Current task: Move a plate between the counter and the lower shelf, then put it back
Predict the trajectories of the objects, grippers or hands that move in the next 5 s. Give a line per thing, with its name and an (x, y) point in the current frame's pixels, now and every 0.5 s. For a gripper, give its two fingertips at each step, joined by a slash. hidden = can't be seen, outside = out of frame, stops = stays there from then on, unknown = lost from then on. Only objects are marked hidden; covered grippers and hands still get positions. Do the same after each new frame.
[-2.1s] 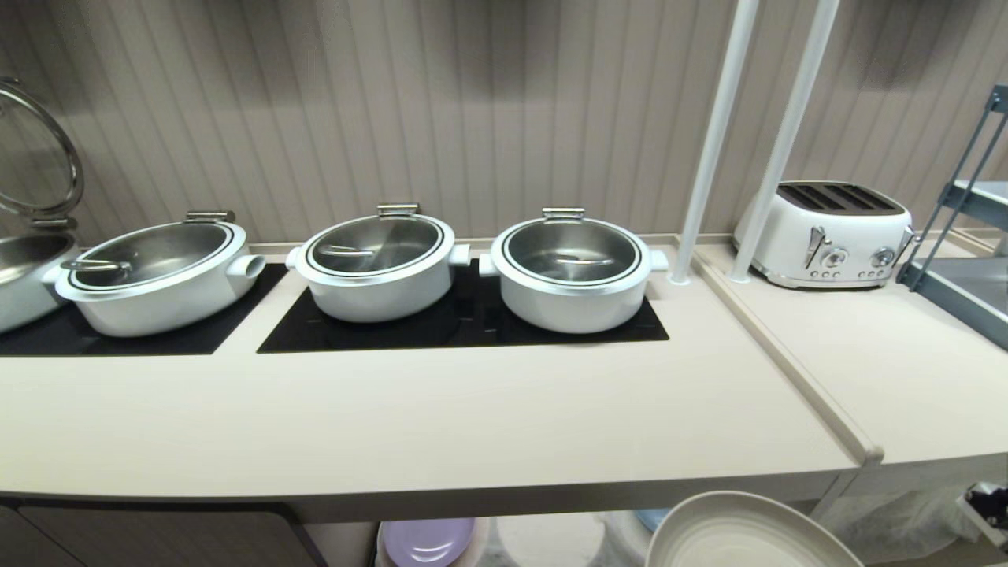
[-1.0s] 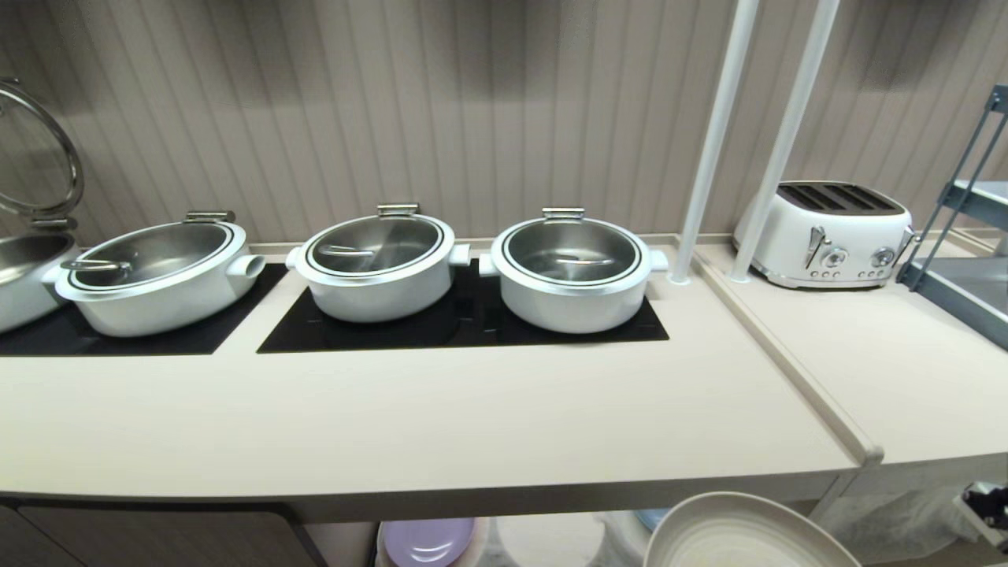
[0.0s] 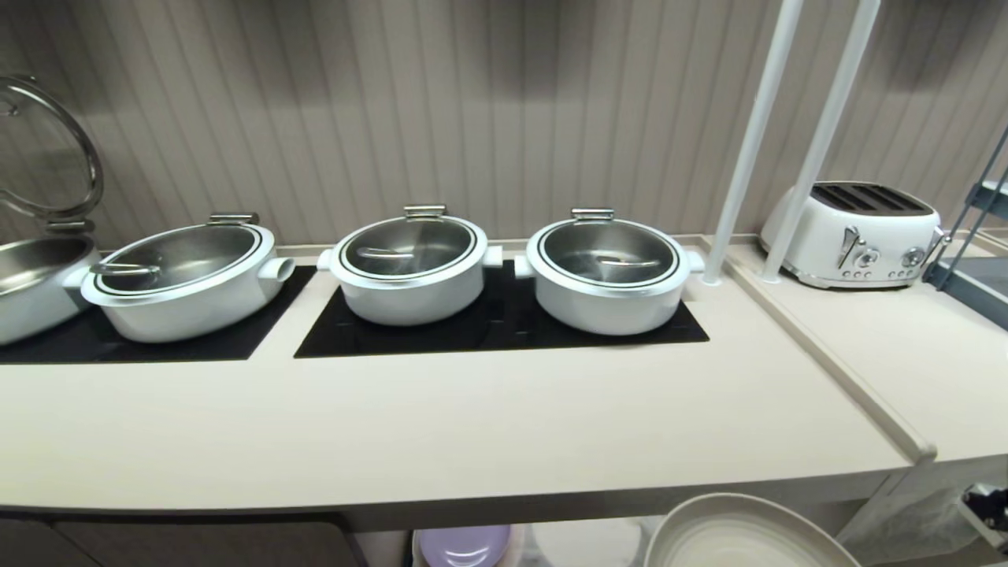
cream plate: (761, 565) (762, 565) (763, 565) (764, 565) (763, 565) (762, 565) (762, 565) (761, 565) (758, 565) (741, 533) (711, 486)
robot's right gripper: outside outside outside outside outside outside outside outside outside (850, 557)/(853, 559) (801, 497)/(804, 498)

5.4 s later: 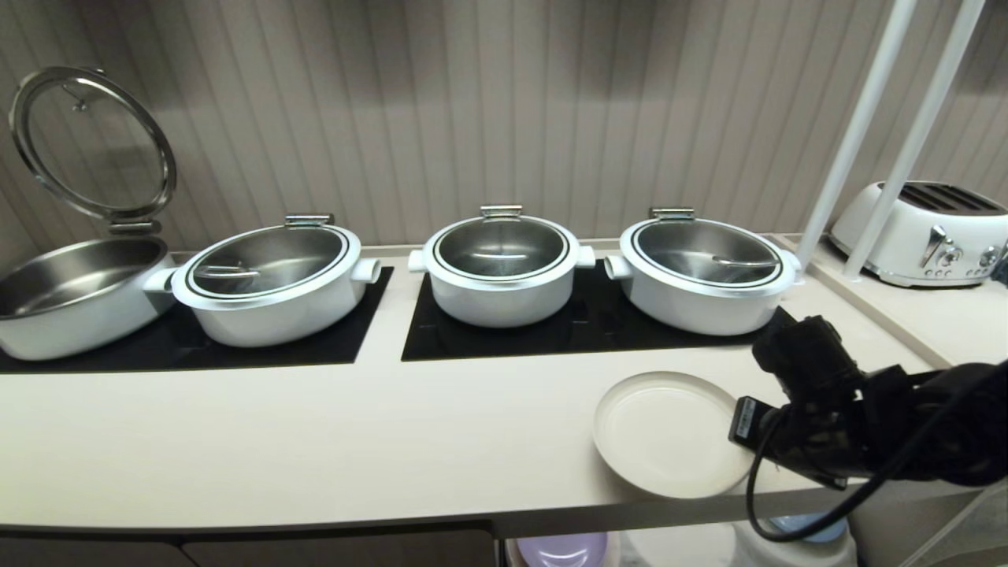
cream plate: (673, 435) (634, 392) (622, 394) (614, 384) (612, 386) (608, 393) (603, 403) (603, 408) stops
robot's right gripper: (752, 445)/(755, 447) (701, 405)/(703, 406) (686, 412)/(688, 413) (673, 397)/(675, 398) (673, 405)/(675, 406) (669, 411)/(671, 412) (667, 421)/(669, 422) (669, 425)/(671, 426) (657, 420)/(679, 432) (646, 414)/(694, 442) (647, 406)/(707, 440)

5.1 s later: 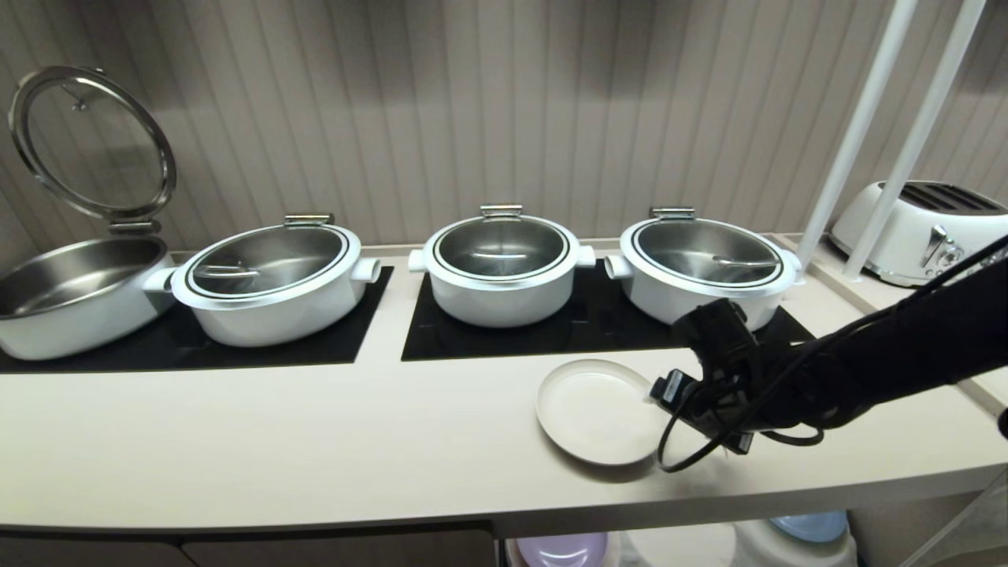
robot's right gripper: (648, 403)/(711, 438) (665, 401)/(736, 436) (718, 407)/(770, 427) (810, 422)/(813, 422) (884, 384)/(888, 384) (922, 500)/(926, 499) outside outside outside stops

